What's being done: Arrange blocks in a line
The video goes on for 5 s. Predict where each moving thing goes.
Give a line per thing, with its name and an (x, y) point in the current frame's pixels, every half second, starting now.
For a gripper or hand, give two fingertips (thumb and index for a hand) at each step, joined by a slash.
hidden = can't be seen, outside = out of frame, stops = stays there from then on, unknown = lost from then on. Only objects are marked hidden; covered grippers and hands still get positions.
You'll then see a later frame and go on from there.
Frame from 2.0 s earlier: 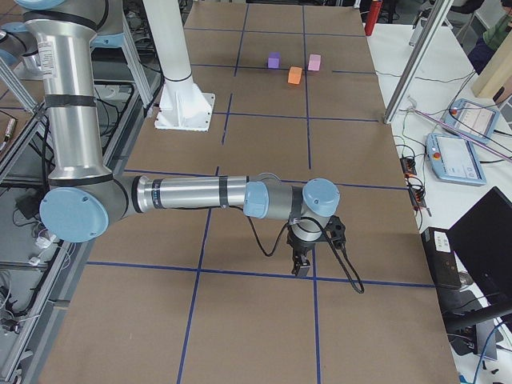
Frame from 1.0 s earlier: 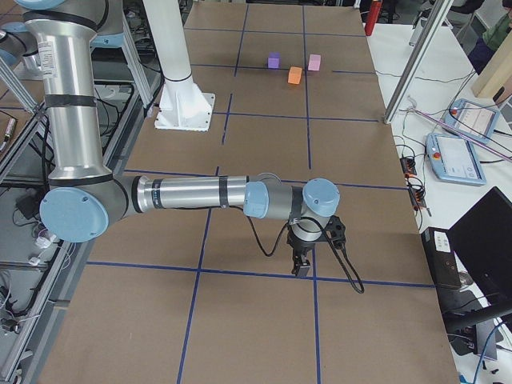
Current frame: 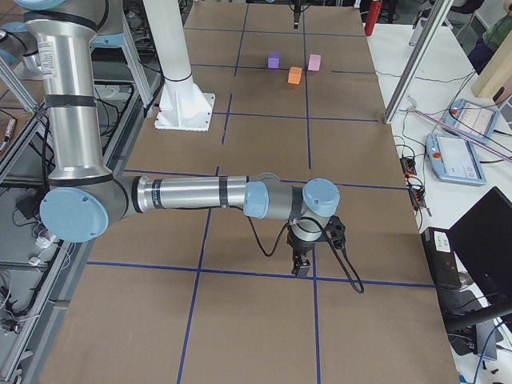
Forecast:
orange block: (295, 75) (295, 75) (295, 75) (295, 75) (295, 75) (295, 75) (295, 75) (295, 75) (297, 74) (298, 65) (298, 51)
robot's left gripper: (292, 25)/(292, 32) (293, 46)/(292, 54) (292, 60)/(289, 68) (292, 66)/(289, 73) (291, 69)/(288, 76) (291, 72)/(288, 79) (290, 74)/(288, 81) (290, 75)/(288, 82) (290, 77)/(288, 82) (299, 62)/(298, 66) (295, 49)/(294, 53)

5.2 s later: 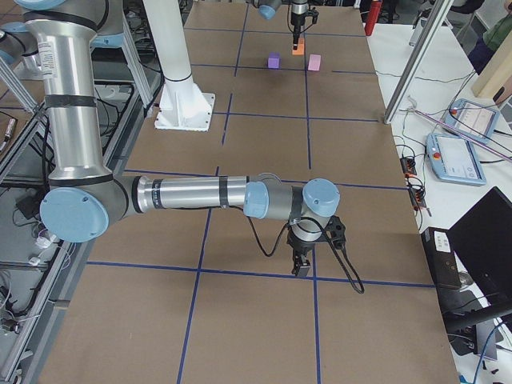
orange block: (298, 46) (298, 49) (297, 52) (296, 55) (296, 58) stops
robot's left gripper: (292, 48)/(292, 53) (289, 50)/(288, 55) (288, 53)/(287, 57) (290, 57)/(289, 61) (290, 60)/(289, 64) (289, 61)/(288, 66) (289, 60)/(287, 66) (289, 58)/(288, 65) (290, 53)/(289, 60) (295, 39)/(294, 47) (296, 13)/(295, 21)

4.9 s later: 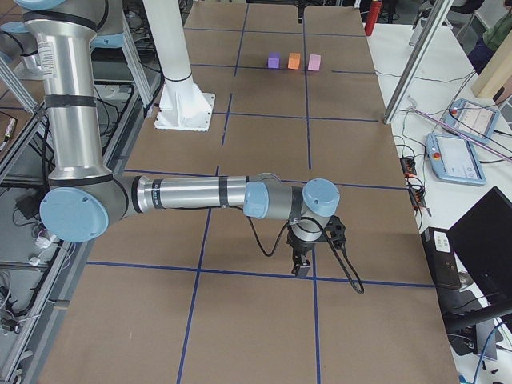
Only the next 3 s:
person's hand: outside outside outside outside (466, 33)/(454, 36) (464, 38)/(453, 39) (463, 43)/(451, 42)
robot's left gripper: (297, 19)/(296, 26) (286, 4)/(285, 10) (277, 5)/(277, 11) (279, 1)/(277, 6) outside/(279, 3) outside outside

